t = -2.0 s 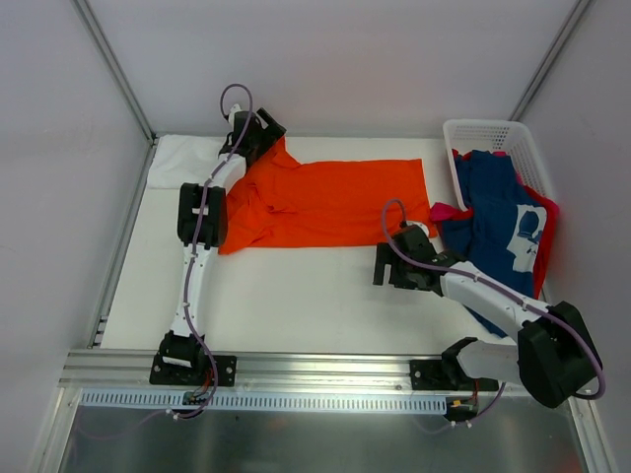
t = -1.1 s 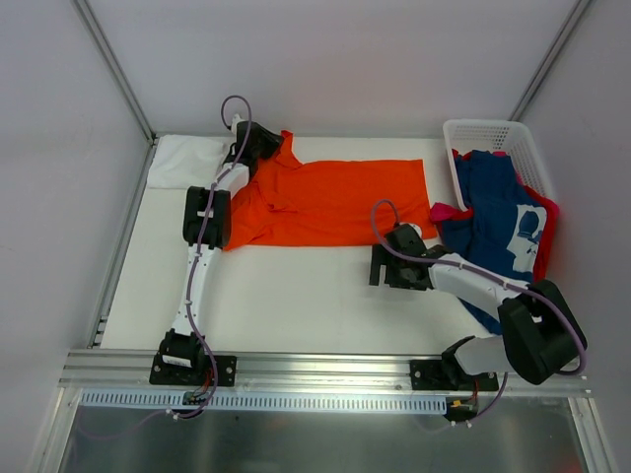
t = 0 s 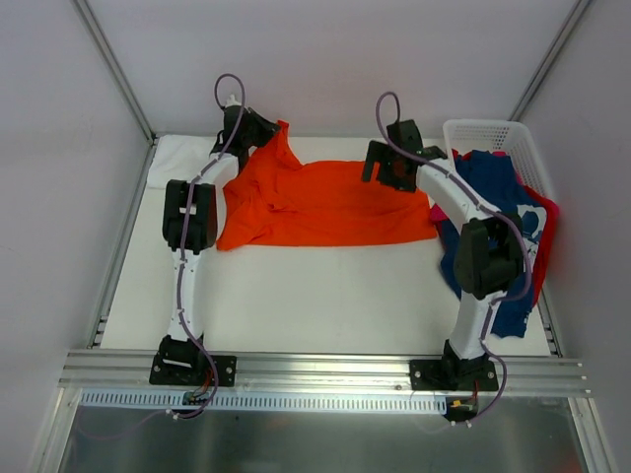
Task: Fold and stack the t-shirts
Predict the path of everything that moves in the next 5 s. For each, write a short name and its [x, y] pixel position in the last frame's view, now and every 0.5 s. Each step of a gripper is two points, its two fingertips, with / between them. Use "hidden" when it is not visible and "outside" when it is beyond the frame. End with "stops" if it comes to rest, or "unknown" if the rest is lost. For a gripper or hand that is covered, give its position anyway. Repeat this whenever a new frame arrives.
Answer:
robot's left gripper: [279, 127]/[279, 127] [276, 135]/[277, 134] [273, 142]/[274, 142] [274, 149]/[275, 148] [273, 151]/[274, 150] [273, 150]/[274, 150] [274, 154]/[275, 154] [272, 155]/[272, 155] [273, 163]/[274, 162] stops
robot's right gripper: [366, 181]/[396, 188] [392, 157]/[419, 168] [404, 155]/[428, 169] [408, 142]/[429, 158] [405, 144]/[423, 159] [404, 148]/[424, 165] [403, 147]/[421, 165] [407, 150]/[421, 170] [415, 167]/[420, 172] [418, 174]/[418, 174] [430, 167]/[430, 167]

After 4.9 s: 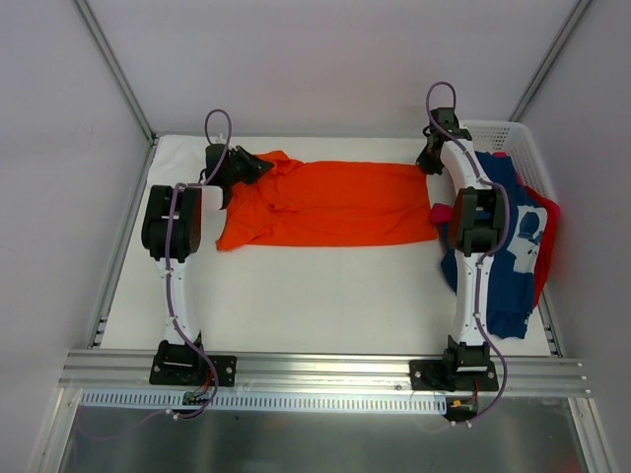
white laundry basket: [500, 169] [500, 169] [500, 169] [500, 169] [500, 169] [501, 169] [502, 169] [501, 169] [500, 169] [495, 168] [483, 163]
robot's left gripper: [272, 164]/[272, 163] [270, 156]/[270, 156] [270, 166]/[271, 166] [271, 167]/[271, 167] [271, 166]/[271, 166] [271, 165]/[272, 165] [273, 166]/[273, 166] [280, 164]/[280, 163] [283, 160]/[283, 159] stops
robot's right gripper: [426, 172]/[426, 172] [423, 145]/[451, 159] [398, 166]/[423, 177] [407, 163]/[435, 171] [409, 154]/[430, 165] [405, 154]/[426, 165] [401, 155]/[425, 168] [395, 151]/[414, 161] [414, 108]/[440, 115] [420, 179]/[450, 181] [403, 153]/[435, 149]

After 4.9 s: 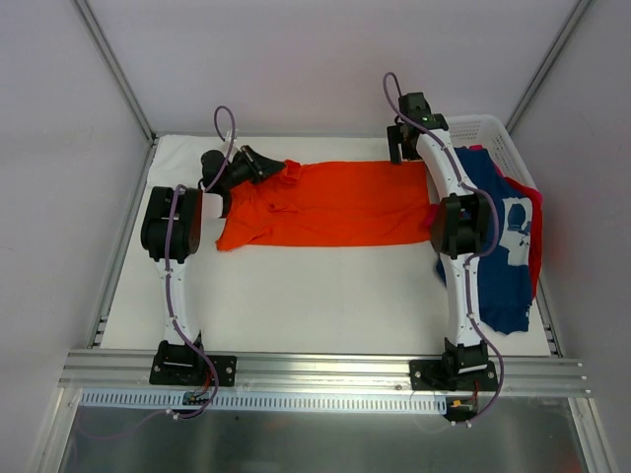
orange t-shirt: [326, 204] [326, 204] [326, 204] [326, 204] [326, 204] [326, 204] [327, 205] [328, 208] [328, 217] [326, 223] [326, 224]
white laundry basket: [483, 163] [483, 163] [491, 164] [495, 165] stops
robot's left gripper: [285, 163]/[285, 163] [285, 164]/[285, 163] [285, 167]/[285, 166] [285, 168]/[285, 168] [285, 170]/[285, 170] [285, 169]/[285, 169] [288, 173]/[288, 172] [285, 183]/[285, 182] [270, 174]/[270, 173] [261, 188]/[261, 188] [259, 206]/[260, 206]
robot's right gripper: [404, 163]/[435, 158] [388, 148]/[419, 145] [399, 170]/[428, 172] [406, 166]/[433, 174] [403, 160]/[428, 171] [405, 178]/[433, 182] [404, 185]/[426, 192] [411, 202]/[411, 202] [417, 198]/[417, 198] [406, 214]/[430, 215] [400, 219]/[435, 218]

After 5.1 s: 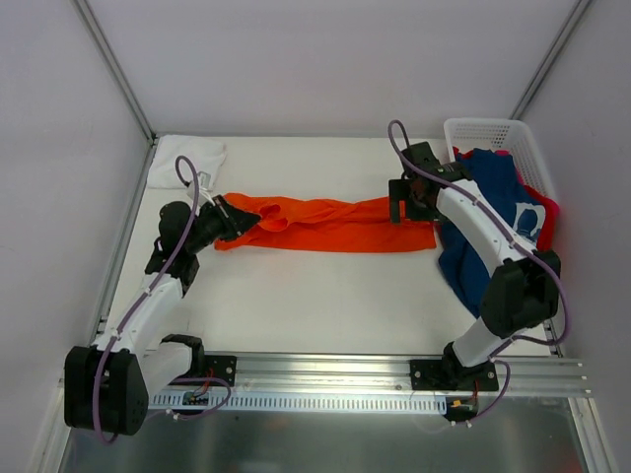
orange t-shirt: [326, 225] [324, 227] [324, 227] [324, 232] [325, 252] [327, 270] stops
robot's left gripper: [259, 215]/[259, 215] [248, 253]/[270, 246] [247, 214]/[275, 206] [248, 221]/[265, 214] [244, 247]/[268, 237] [228, 255]/[256, 244] [224, 251]/[253, 240] [223, 258]/[253, 247] [226, 259]/[255, 249] stops
robot's right gripper: [401, 223]/[437, 222] [397, 251]/[433, 250] [360, 214]/[374, 213] [370, 235]/[371, 235] [379, 278]/[379, 278] [389, 290]/[419, 297] [384, 205]/[418, 208] [398, 215]/[428, 222] [396, 225]/[424, 233] [405, 230]/[407, 230] [404, 229]/[404, 229]

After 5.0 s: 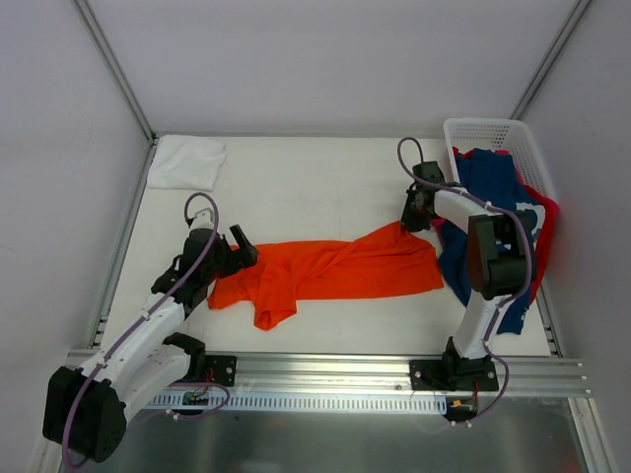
orange t-shirt: [327, 270] [329, 269] [324, 273] [316, 278] stops
robot's left gripper: [227, 261]/[256, 250] [229, 260]/[257, 250] [232, 263]/[259, 253] [232, 265]/[259, 255] [232, 264]/[259, 255] [233, 263]/[260, 254] [233, 267]/[261, 256] [234, 267]/[261, 257] [234, 269]/[261, 259] [237, 272]/[261, 263] [242, 277]/[265, 268]
robot's right gripper: [404, 229]/[404, 229] [406, 220]/[407, 220] [414, 257]/[414, 257] [428, 283]/[433, 283] [418, 273]/[454, 282] [369, 243]/[369, 243] [362, 261]/[362, 261] [368, 282]/[368, 282] [373, 302]/[373, 302] [373, 289]/[373, 289] [384, 294]/[384, 294]

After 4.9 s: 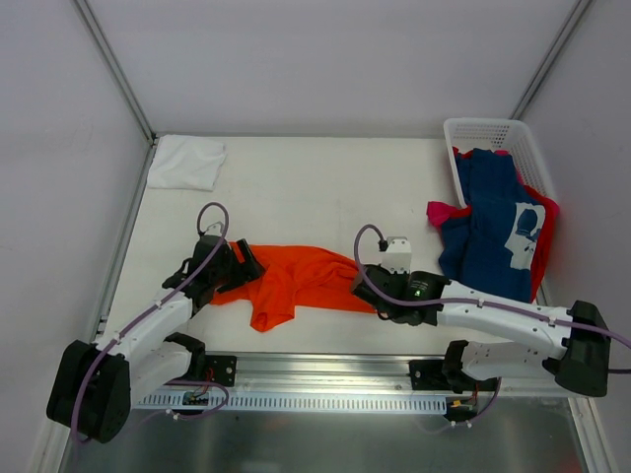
robot's left gripper: [240, 278]/[263, 268] [244, 273]/[266, 264] [242, 285]/[263, 275] [242, 292]/[257, 285] [249, 287]/[253, 286] [247, 286]/[252, 284] [247, 285]/[251, 283] [245, 283]/[246, 283] [247, 265]/[248, 264] [238, 258]/[249, 255] [219, 256]/[249, 245]

